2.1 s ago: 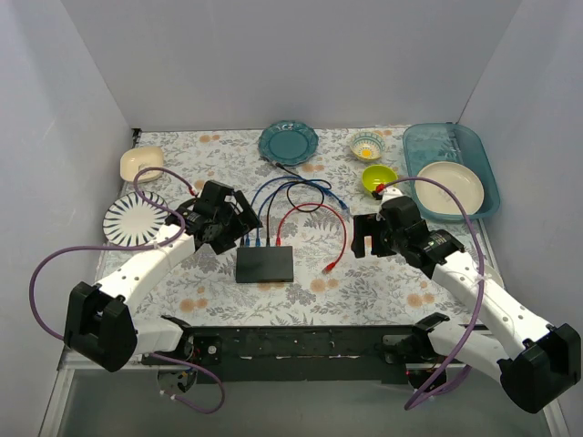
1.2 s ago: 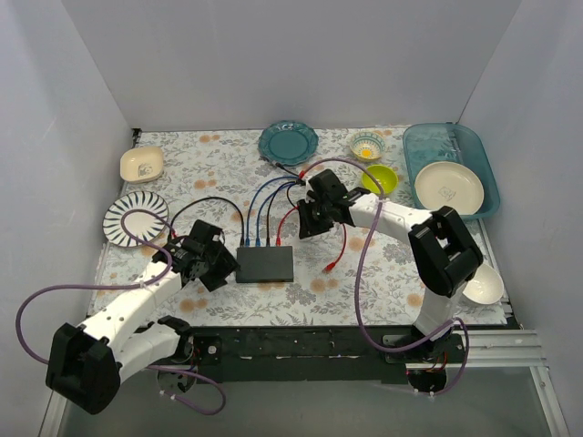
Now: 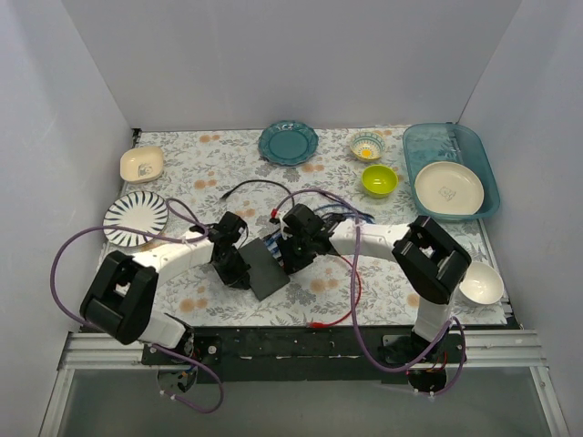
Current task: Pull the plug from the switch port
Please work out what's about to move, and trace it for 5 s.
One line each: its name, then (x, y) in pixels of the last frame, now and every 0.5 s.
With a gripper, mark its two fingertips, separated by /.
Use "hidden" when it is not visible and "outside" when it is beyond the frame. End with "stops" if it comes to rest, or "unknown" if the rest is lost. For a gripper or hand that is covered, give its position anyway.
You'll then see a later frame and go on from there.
black network switch: (262, 269) (266, 259) (266, 259) (266, 259) (266, 259) (273, 253) (277, 240) (271, 226) (271, 224) (275, 215) (281, 209)
red ethernet cable: (335, 284) (318, 308) (318, 308) (318, 308) (318, 308) (310, 312) (288, 314) (213, 254) (216, 253) (223, 249) (240, 257)
thick black ethernet cable: (269, 197) (313, 200) (313, 200) (313, 200) (313, 200) (330, 202) (351, 224) (323, 293) (325, 293) (330, 281) (345, 262)
blue ethernet cable: (325, 215) (349, 269) (349, 269) (349, 269) (349, 269) (357, 283) (350, 294) (264, 323) (257, 321) (260, 310) (277, 296)
blue ethernet cable: (328, 223) (346, 275) (346, 275) (346, 275) (346, 275) (352, 289) (344, 299) (249, 320) (250, 318) (253, 306) (269, 293)
thin black cable: (328, 223) (353, 269) (353, 269) (353, 269) (353, 269) (353, 279) (341, 294) (260, 312) (262, 310) (267, 300) (276, 289)
robot's left gripper: (246, 287)/(248, 286) (235, 260)/(244, 254) (268, 285)/(273, 283) (271, 305)/(274, 303) (266, 300)/(271, 297) (260, 291)/(265, 287) (250, 266)/(254, 262) (242, 218)/(247, 213) (229, 228)/(236, 222) (244, 225)/(250, 220) (272, 246)/(278, 242)
robot's right gripper: (285, 273)/(288, 271) (284, 258)/(291, 254) (302, 210)/(306, 209) (285, 217)/(289, 216) (267, 220)/(271, 219) (279, 228)/(282, 227) (291, 219)/(295, 219) (298, 233)/(303, 233) (302, 256)/(306, 256) (300, 235)/(305, 236) (310, 223)/(315, 224)

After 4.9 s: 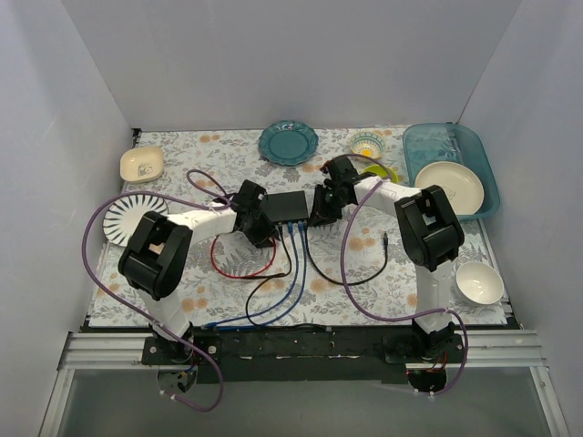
black network switch: (281, 209) (281, 209) (281, 209) (281, 213) (279, 221) stops
red ethernet cable: (240, 257) (240, 258) (240, 258) (242, 260) (251, 271) stops
thick black ethernet cable: (345, 263) (345, 260) (345, 259) (348, 259) (352, 253) stops
blue ethernet cable: (277, 296) (277, 296) (277, 296) (279, 297) (290, 298) stops
blue ethernet cable: (269, 293) (269, 293) (269, 293) (271, 294) (282, 298) stops
thin black cable: (276, 289) (276, 289) (276, 289) (278, 290) (286, 293) stops
robot's left gripper: (272, 245)/(278, 240) (248, 231)/(268, 215) (252, 196)/(268, 185) (261, 198)/(270, 192) (259, 214)/(269, 207) (265, 197)/(276, 189) (278, 222)/(283, 217) (278, 222)/(282, 219) (278, 222)/(282, 219) (283, 231)/(287, 227) (291, 236)/(295, 232)
robot's right gripper: (309, 224)/(313, 225) (323, 221)/(336, 221) (316, 225)/(331, 226) (311, 226)/(322, 229) (320, 236)/(332, 240) (316, 225)/(328, 228) (307, 226)/(315, 229) (306, 226)/(310, 228) (307, 227)/(309, 228) (308, 228)/(309, 229) (312, 235)/(313, 236)

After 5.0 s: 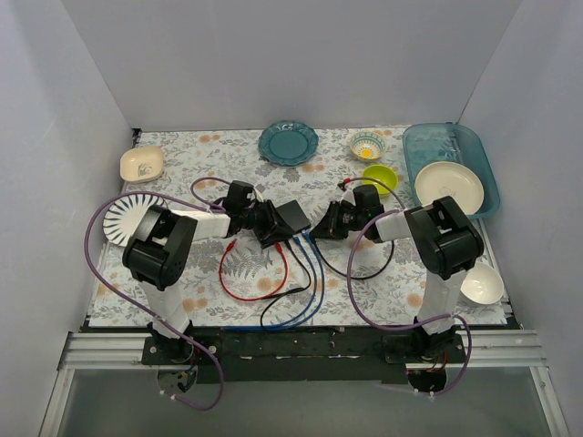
thick black ethernet cable: (354, 256) (373, 269) (387, 276) stops
robot's left gripper: (291, 236)/(295, 232) (289, 232)/(292, 228) (282, 225)/(286, 220) (277, 225)/(281, 220) (274, 225)/(279, 221) (274, 225)/(278, 220) (274, 225)/(278, 221) (274, 227)/(279, 222) (274, 228)/(279, 223) (275, 229)/(280, 224) (290, 237)/(294, 232)
robot's right gripper: (312, 234)/(313, 234) (334, 239)/(335, 239) (320, 220)/(332, 222) (303, 233)/(312, 234) (300, 228)/(305, 231) (303, 228)/(306, 230) (303, 231)/(306, 233) (301, 231)/(304, 233) (301, 230)/(304, 233) (303, 232)/(303, 232) (310, 241)/(310, 241)

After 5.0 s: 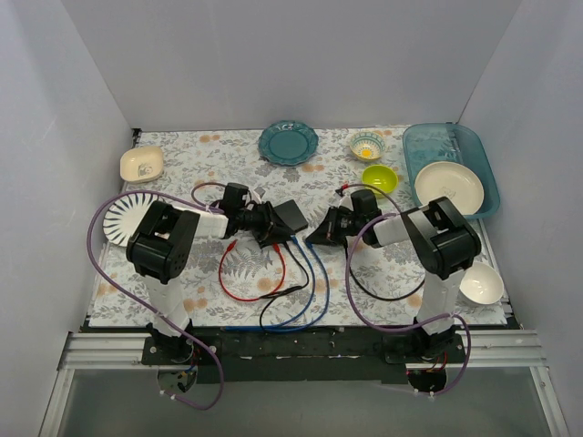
black network switch: (279, 224) (279, 224) (279, 224) (279, 224) (279, 224) (279, 225) (279, 232) (281, 240) (281, 240) (277, 236) (269, 223)
red ethernet cable: (251, 275) (251, 275) (251, 275) (251, 275) (251, 275) (252, 276) (255, 282) (260, 292) (260, 292) (256, 288) (244, 276)
blue ethernet cable: (300, 303) (311, 304) stops
blue ethernet cable: (286, 300) (286, 300) (286, 300) (286, 300) (286, 300) (286, 300) (286, 307) (290, 312) (290, 312) (290, 313) (293, 316)
thin black cable: (288, 294) (288, 294) (288, 294) (288, 294) (288, 294) (288, 295) (290, 302) (292, 309) (292, 309) (289, 304) (281, 297)
robot's left gripper: (290, 237)/(294, 232) (282, 223)/(286, 218) (277, 223)/(281, 218) (271, 226)/(276, 221) (272, 226)/(276, 222) (280, 235)/(283, 230) (283, 236)/(287, 231) (287, 236)/(290, 231) (294, 254)/(298, 251) (294, 251)/(299, 248) (286, 246)/(291, 243)
robot's right gripper: (309, 240)/(309, 240) (338, 237)/(342, 239) (298, 226)/(308, 227) (292, 233)/(299, 235) (291, 235)/(293, 236) (292, 237)/(294, 238) (294, 244)/(296, 245) (298, 252)/(299, 253) (297, 251)/(298, 252) (298, 250)/(299, 251) (305, 260)/(306, 261)

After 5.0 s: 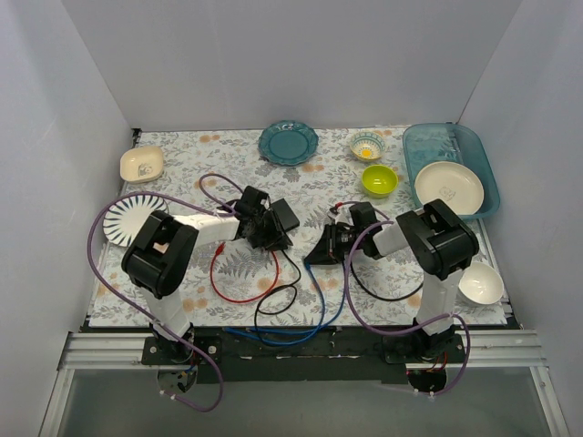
blue ethernet cable: (292, 317) (295, 302) (295, 302) (295, 302) (295, 302) (295, 302) (295, 302) (296, 302) (301, 301) stops
robot's left gripper: (286, 246)/(291, 243) (284, 216)/(292, 211) (256, 225)/(262, 218) (257, 226)/(263, 220) (259, 228)/(264, 223) (259, 232)/(265, 226) (267, 248)/(271, 243) (267, 244)/(272, 239) (258, 230)/(265, 223) (253, 231)/(260, 224) (254, 231)/(260, 224)
robot's right gripper: (305, 260)/(306, 261) (316, 227)/(325, 230) (282, 238)/(291, 239) (276, 237)/(283, 239) (272, 234)/(278, 237) (273, 236)/(275, 237) (274, 237)/(275, 238) (286, 249)/(287, 249) (304, 234)/(315, 235) (272, 237)/(281, 238) (264, 237)/(271, 238)

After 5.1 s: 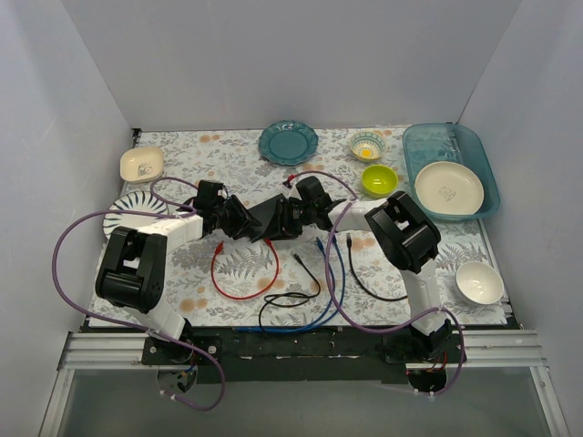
red ethernet cable: (244, 272) (243, 271) (242, 274) (249, 283) (279, 281) (294, 273) (294, 273) (294, 273) (248, 285) (170, 274) (187, 246)
thick black ethernet cable: (387, 276) (387, 276) (387, 276) (387, 276) (387, 276) (387, 276) (387, 276) (387, 276) (328, 280) (263, 261) (278, 250)
blue ethernet cable: (312, 301) (312, 301) (312, 301) (312, 301) (312, 301) (312, 301) (312, 301) (312, 301) (286, 317) (262, 313) (271, 299)
blue ethernet cable: (302, 301) (302, 301) (302, 301) (302, 301) (302, 301) (302, 301) (302, 301) (302, 301) (278, 317) (260, 310) (268, 299)
thin black cable: (291, 302) (291, 302) (291, 303) (291, 304) (296, 308) (296, 308) (296, 308) (296, 308) (284, 323) (278, 322) (276, 322)
robot's left gripper: (254, 231)/(260, 224) (254, 231)/(260, 225) (256, 251)/(262, 245) (258, 243)/(264, 237) (255, 237)/(261, 230) (264, 229)/(274, 222) (351, 251)/(359, 249) (359, 268)/(366, 267) (279, 279)/(286, 275) (200, 277)/(202, 271) (302, 256)/(307, 254)
robot's right gripper: (263, 236)/(270, 238) (265, 237)/(266, 238) (266, 240)/(266, 240) (274, 252)/(274, 252) (318, 245)/(318, 245) (325, 219)/(349, 218) (353, 219)/(375, 220) (366, 233)/(389, 235) (364, 252)/(387, 252) (362, 254)/(384, 254) (358, 255)/(380, 255)

